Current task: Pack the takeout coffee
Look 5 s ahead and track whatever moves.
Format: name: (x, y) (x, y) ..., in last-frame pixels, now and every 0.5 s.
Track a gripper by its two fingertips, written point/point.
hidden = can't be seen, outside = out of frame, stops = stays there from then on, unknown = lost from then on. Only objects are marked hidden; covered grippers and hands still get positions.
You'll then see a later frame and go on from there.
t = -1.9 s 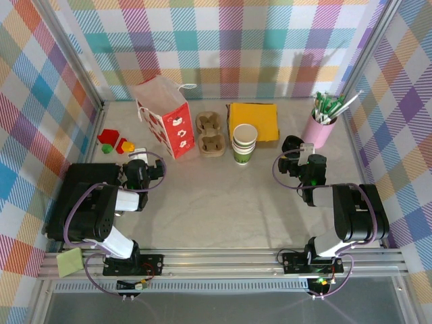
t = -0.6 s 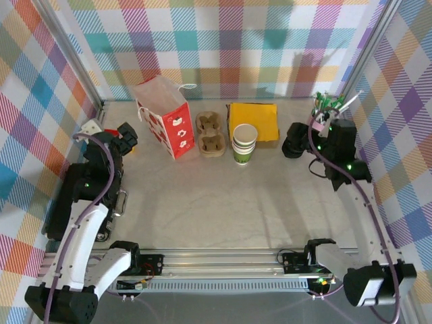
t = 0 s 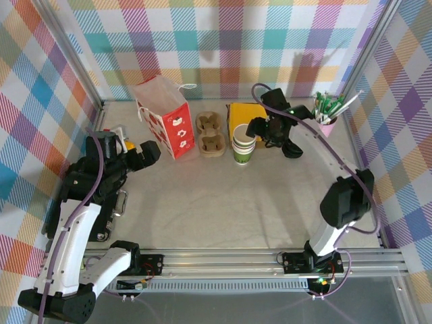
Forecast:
green paper cup: (244, 139) (244, 136) (242, 129) (238, 143) (235, 192) stops
robot's right gripper: (252, 134)/(269, 140) (253, 133)/(257, 135) (256, 117)/(256, 117) (249, 146)/(250, 146) (246, 185)/(247, 185) (242, 184)/(242, 184) (241, 185)/(243, 185) (247, 171)/(257, 171) (281, 145)/(291, 147) stops

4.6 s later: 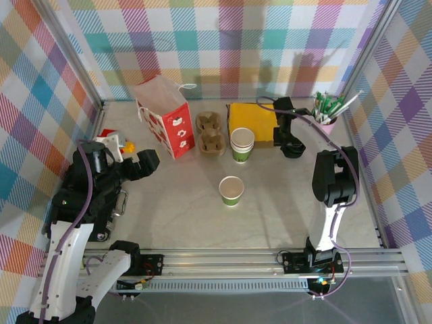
black plastic lid: (294, 144) (294, 144) (294, 145) (295, 145) (296, 146) (297, 145) (294, 137) (271, 147) (247, 159) (235, 164) (232, 164)
robot's left gripper: (132, 160)/(155, 155) (132, 161)/(156, 155) (132, 161)/(156, 155) (132, 161)/(156, 155) (133, 160)/(156, 155) (133, 160)/(156, 154) (139, 157)/(161, 153) (175, 164)/(195, 165) (209, 167)/(226, 171) (219, 167)/(233, 171) (226, 167)/(231, 168)
robot's right gripper: (282, 143)/(293, 144) (284, 145)/(292, 145) (285, 143)/(290, 143) (286, 145)/(292, 144) (288, 145)/(292, 145) (289, 146)/(290, 146) (284, 134)/(285, 135) (250, 151)/(251, 151) (230, 157)/(232, 158) (224, 158)/(225, 159) (222, 158)/(224, 159)

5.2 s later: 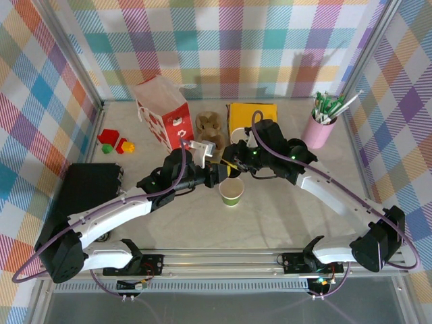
black plastic lid: (232, 165) (218, 158) (210, 155) (210, 157) (208, 157) (206, 159) (223, 169) (235, 188) stops
robot's left gripper: (226, 167)/(230, 168) (214, 165)/(218, 165) (202, 163)/(205, 161) (203, 162)/(206, 159) (203, 161)/(205, 158) (201, 161)/(204, 158) (170, 154)/(181, 147) (182, 173)/(194, 167) (191, 177)/(203, 172) stops
robot's right gripper: (222, 157)/(226, 160) (242, 143)/(254, 141) (224, 175)/(230, 160) (217, 173)/(221, 160) (215, 169)/(218, 162) (217, 167)/(217, 165) (231, 169)/(231, 169) (244, 191)/(244, 191) (243, 184)/(243, 185) (242, 184)/(246, 188) (242, 186)/(248, 191)

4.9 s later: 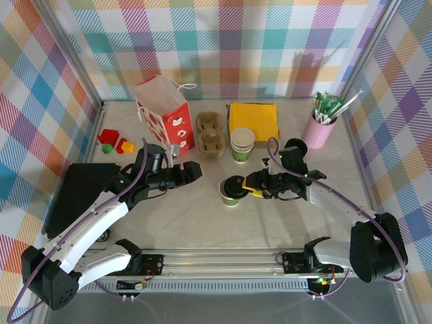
robot's left gripper: (190, 176)/(202, 171) (188, 176)/(201, 171) (187, 178)/(200, 173) (189, 180)/(203, 176) (191, 182)/(205, 178) (191, 182)/(205, 178) (199, 184)/(214, 182) (212, 181)/(225, 182) (214, 181)/(226, 181) (213, 182)/(224, 183) (202, 171)/(217, 171)
robot's right gripper: (243, 186)/(249, 190) (238, 185)/(247, 190) (233, 187)/(244, 191) (231, 186)/(244, 190) (234, 185)/(247, 188) (230, 185)/(243, 188) (233, 184)/(246, 186) (238, 187)/(250, 189) (239, 185)/(249, 187) (238, 184)/(250, 188) (234, 177)/(250, 178)

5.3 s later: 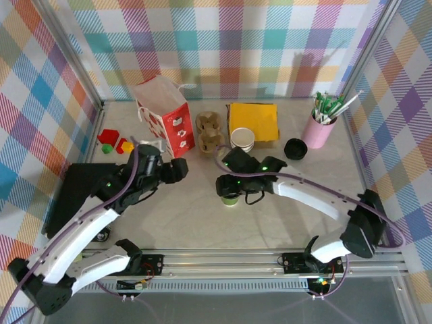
green paper cup: (230, 191) (229, 191) (228, 190) (228, 189) (245, 185) (271, 178) (298, 172) (311, 167) (316, 165) stops
black plastic lid: (230, 187) (229, 186) (228, 185) (228, 184) (245, 180) (273, 173) (300, 167) (314, 162) (319, 159) stops
robot's left gripper: (166, 166)/(184, 164) (155, 172)/(174, 170) (155, 173)/(174, 171) (155, 174)/(174, 171) (155, 174)/(174, 172) (155, 174)/(174, 172) (155, 175)/(173, 173) (154, 175)/(173, 173) (154, 175)/(173, 173) (154, 169)/(173, 167) (160, 149)/(180, 146)
robot's right gripper: (222, 188)/(242, 186) (220, 189)/(240, 185) (218, 188)/(238, 183) (218, 187)/(237, 182) (239, 181)/(258, 178) (274, 172)/(293, 174) (300, 163)/(319, 169) (311, 157)/(329, 163) (312, 155)/(330, 162) (317, 145)/(337, 152) (305, 136)/(324, 147)

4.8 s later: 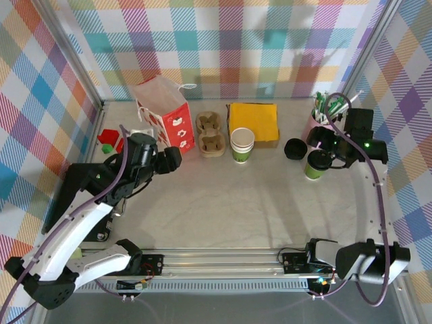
brown cardboard cup carrier: (211, 133) (211, 133) (211, 133) (211, 133) (211, 133) (211, 133) (209, 130) (209, 124) (215, 104) (235, 132) (241, 144)
robot's left gripper: (155, 156)/(175, 153) (178, 148)/(195, 146) (192, 156)/(205, 154) (198, 149)/(206, 147) (199, 147)/(204, 146) (200, 146)/(203, 145) (202, 142)/(202, 142) (202, 134)/(202, 134) (199, 120)/(200, 120) (213, 141)/(213, 141) (217, 153)/(217, 153)
robot's right gripper: (314, 138)/(335, 148) (294, 138)/(306, 151) (286, 144)/(297, 156) (285, 145)/(297, 157) (285, 146)/(296, 158) (285, 146)/(297, 159) (285, 147)/(297, 159) (285, 147)/(297, 159) (283, 134)/(295, 140) (244, 133)/(261, 127) (234, 152)/(250, 141)

